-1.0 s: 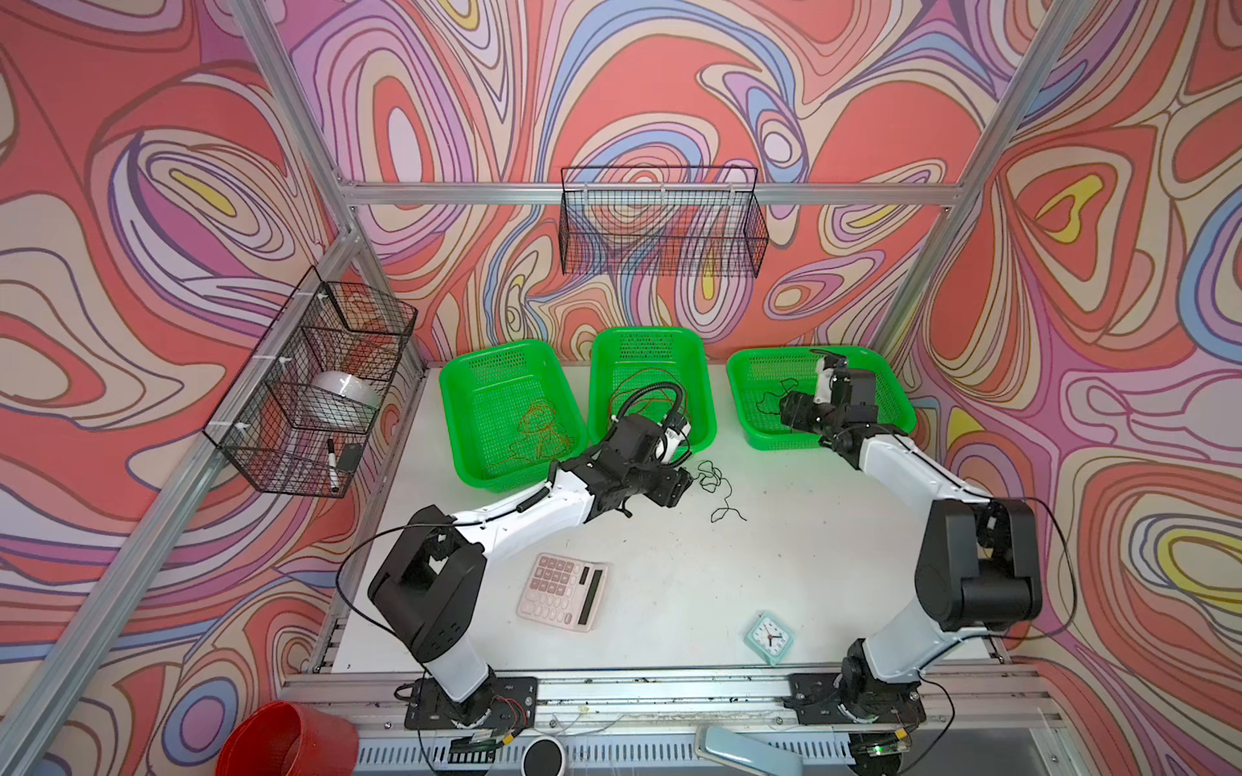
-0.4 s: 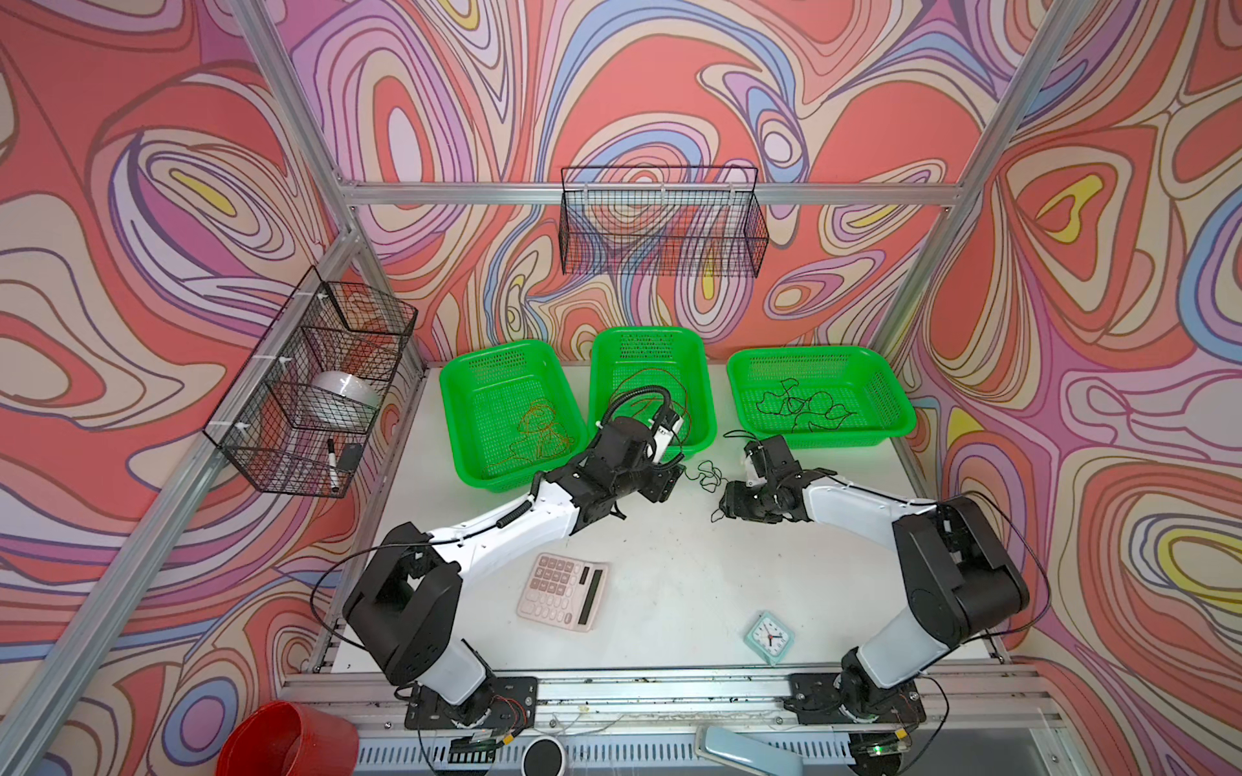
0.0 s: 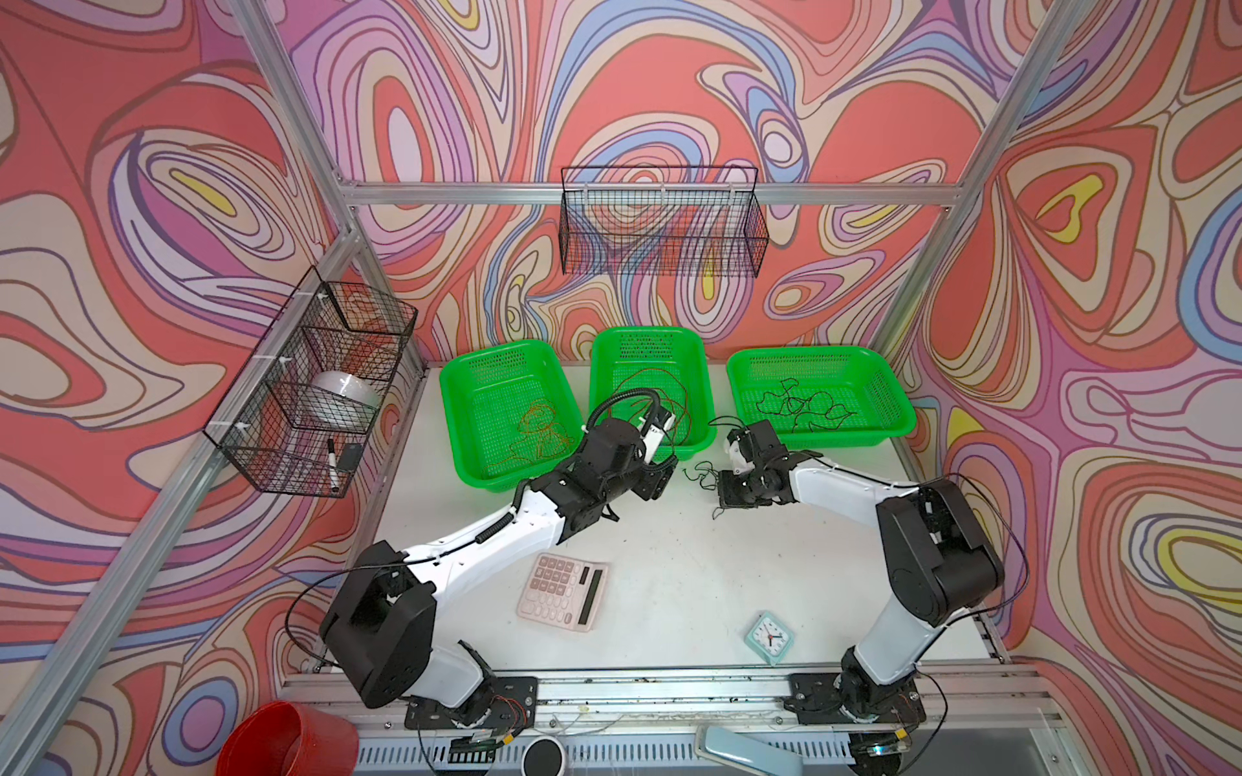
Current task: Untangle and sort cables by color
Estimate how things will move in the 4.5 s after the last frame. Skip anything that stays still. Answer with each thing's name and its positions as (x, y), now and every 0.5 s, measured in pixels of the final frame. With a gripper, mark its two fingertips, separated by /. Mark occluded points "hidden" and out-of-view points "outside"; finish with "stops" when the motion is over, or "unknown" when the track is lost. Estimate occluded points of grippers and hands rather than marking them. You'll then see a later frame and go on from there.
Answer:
thin black cable: (706, 481) (715, 450) (712, 443) (725, 434) (775, 397) (796, 405) stops
robot's left gripper: (646, 440)/(676, 461) (658, 431)/(685, 466) (691, 406)/(717, 435) (737, 357)/(738, 357) (788, 309)/(788, 310) (771, 382)/(802, 402) (757, 354)/(798, 376) (618, 389)/(666, 408) (494, 471)/(544, 475) (476, 487)/(524, 488)
robot's right gripper: (722, 496)/(722, 496) (723, 411)/(723, 411) (730, 401)/(730, 401) (814, 352)/(814, 352) (847, 359)/(847, 359) (826, 396)/(834, 397) (816, 345)/(849, 353) (811, 409)/(857, 419) (791, 455)/(835, 460) (775, 451)/(818, 450)

